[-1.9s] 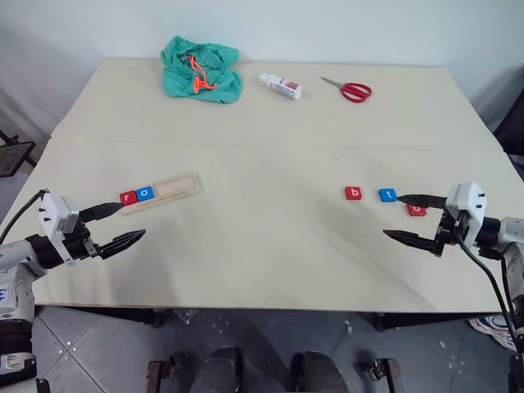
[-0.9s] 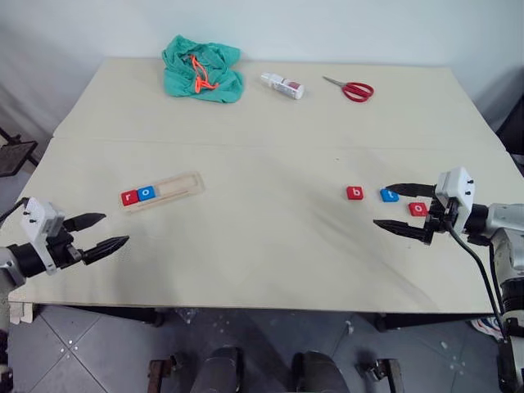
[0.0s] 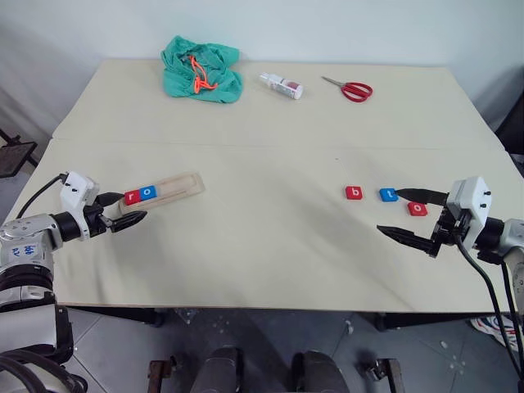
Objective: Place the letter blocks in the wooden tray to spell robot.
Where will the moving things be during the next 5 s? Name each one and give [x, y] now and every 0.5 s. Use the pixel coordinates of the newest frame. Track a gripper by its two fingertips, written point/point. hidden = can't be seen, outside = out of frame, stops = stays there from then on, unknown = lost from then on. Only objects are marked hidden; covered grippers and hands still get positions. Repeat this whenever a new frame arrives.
wooden tray: [161, 193] [160, 194] [168, 192] [179, 189] [185, 188] [181, 186] [184, 187] [187, 188] [240, 211] [279, 229] [302, 248]
red letter r block: [132, 196] [133, 196] [141, 195] [151, 194] [160, 195] [156, 196] [158, 196] [161, 196] [209, 213] [244, 227] [266, 242]
blue letter o block: [147, 192] [149, 192] [156, 191] [166, 189] [174, 188] [169, 188] [172, 189] [175, 190] [226, 210] [262, 226] [284, 242]
left gripper: [124, 195]/[147, 212] [125, 200]/[147, 218] [130, 200]/[153, 217] [139, 201]/[161, 217] [146, 198]/[165, 216] [144, 188]/[165, 206] [149, 190]/[167, 209] [153, 192]/[169, 211] [207, 205]/[214, 230] [244, 217]/[248, 246] [266, 231]/[271, 262]
right gripper: [394, 192]/[377, 227] [392, 188]/[376, 222] [390, 187]/[374, 221] [388, 187]/[372, 221] [387, 186]/[370, 220] [389, 193]/[371, 226] [392, 194]/[373, 226] [395, 195]/[375, 227] [391, 218]/[383, 255] [393, 230]/[388, 269] [398, 231]/[391, 269]

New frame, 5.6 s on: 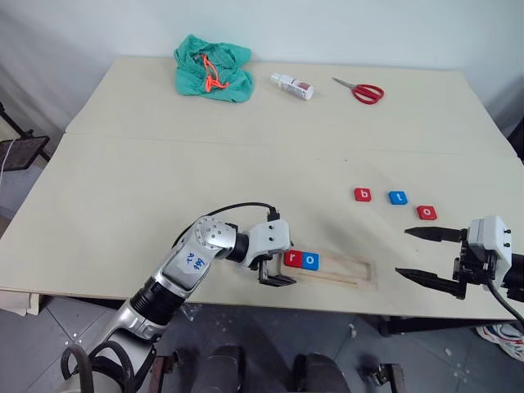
red letter b block: [363, 195] [363, 195] [361, 194] [361, 194] [360, 194] [360, 194] [354, 192] [374, 206] [398, 224] [409, 253] [393, 256]
red letter o block: [427, 213] [427, 213] [425, 212] [424, 212] [424, 211] hidden [418, 208] stops
blue letter t block: [398, 197] [398, 197] [396, 196] [396, 196] [395, 196] [395, 196] hidden hidden hidden [388, 193] [389, 195]
left gripper: [293, 247]/[297, 282] [279, 225]/[282, 264] [267, 208]/[270, 251] [261, 215]/[263, 257] [255, 222]/[255, 264] [258, 221]/[260, 264] [257, 227]/[259, 269] [245, 227]/[247, 270] [233, 228]/[232, 271] [227, 228]/[226, 271] [234, 226]/[233, 269]
right gripper: [404, 231]/[395, 269] [418, 223]/[394, 249] [427, 221]/[394, 238] [431, 222]/[396, 239] [434, 222]/[399, 239] [388, 188]/[357, 194] [365, 188]/[337, 193] [383, 202]/[358, 206] [408, 221]/[385, 223] [419, 251]/[397, 251] [404, 253]/[382, 253]

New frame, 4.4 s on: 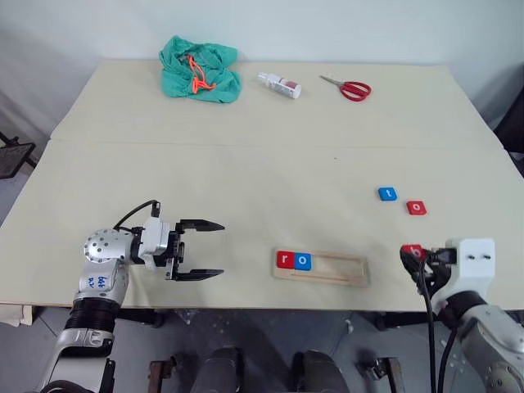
red letter b block: [412, 252] [396, 255] [386, 259] [383, 259] [382, 256] [380, 250] [378, 244] [353, 245] [332, 259] [327, 264] [327, 264]
left gripper: [225, 228]/[224, 271] [233, 226]/[231, 269] [236, 225]/[234, 269] [235, 224]/[234, 267] [232, 228]/[231, 272] [230, 229]/[229, 273] [227, 230]/[226, 274] [228, 229]/[227, 274] [229, 230]/[228, 275] [232, 227]/[231, 272] [237, 225]/[236, 270]
right gripper: [423, 251]/[400, 251] [407, 253]/[385, 253] [405, 254]/[372, 252] [409, 248]/[384, 267] [400, 238]/[390, 269] [388, 236]/[381, 261] [375, 235]/[373, 253] [349, 236]/[347, 254] [328, 249]/[326, 267] [329, 242]/[325, 273] [385, 229]/[367, 257]

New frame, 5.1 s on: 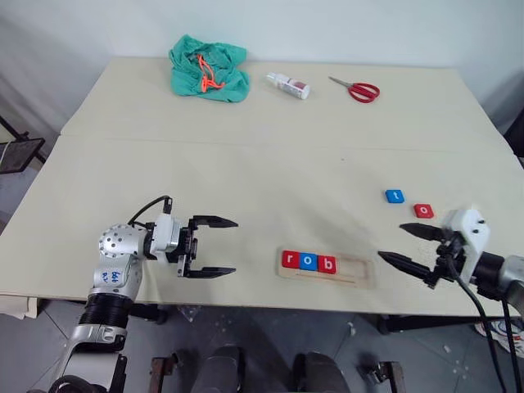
red letter o block: [423, 210] [424, 211] [424, 211] [420, 209] [419, 209] [414, 215] [400, 258] [397, 263] [395, 266] stops
right gripper: [399, 226]/[377, 252] [432, 226]/[402, 243] [451, 228]/[416, 238] [452, 206]/[416, 210] [434, 205]/[405, 206] [424, 213]/[404, 213] [409, 255]/[388, 255] [419, 250]/[392, 257] [432, 242]/[398, 258] [416, 244]/[397, 267] [399, 250]/[394, 271]

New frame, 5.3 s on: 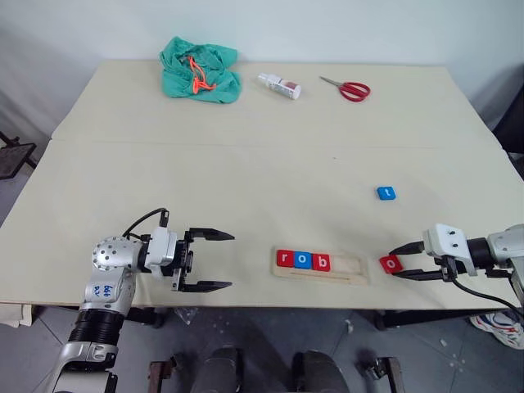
red letter o block: [391, 264] [383, 259] [357, 260] [350, 264] [348, 266] [347, 266] [347, 266] [346, 266] [344, 266] stops
right gripper: [389, 253]/[391, 274] [386, 251]/[386, 270] [361, 252]/[359, 271] [353, 256]/[352, 274] [361, 249]/[356, 274] [360, 258]/[358, 271] [351, 267]/[351, 269] [355, 266]/[355, 268] [365, 260]/[365, 262] [370, 245]/[369, 247] [375, 231]/[374, 232]

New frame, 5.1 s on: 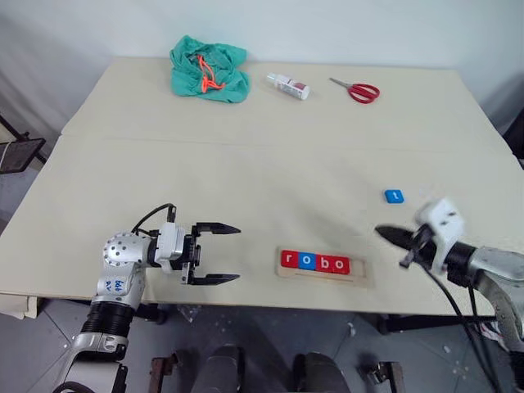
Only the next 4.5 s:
blue letter t block: [395, 196] [394, 196] [392, 195] [392, 199] [399, 213] [404, 242] [406, 258] [401, 263] stops
left gripper: [242, 232]/[240, 276] [241, 234]/[239, 279] [241, 238]/[238, 283] [233, 236]/[232, 281] [217, 228]/[219, 271] [203, 219]/[208, 259] [196, 214]/[202, 254] [204, 220]/[208, 262] [197, 227]/[202, 268] [193, 237]/[197, 281]
right gripper: [376, 228]/[375, 229] [401, 206]/[385, 211] [403, 196]/[378, 199] [403, 197]/[376, 201] [405, 208]/[384, 211] [409, 236]/[389, 237] [414, 252]/[391, 252] [418, 252]/[383, 257] [426, 248]/[401, 273] [404, 240]/[397, 275]

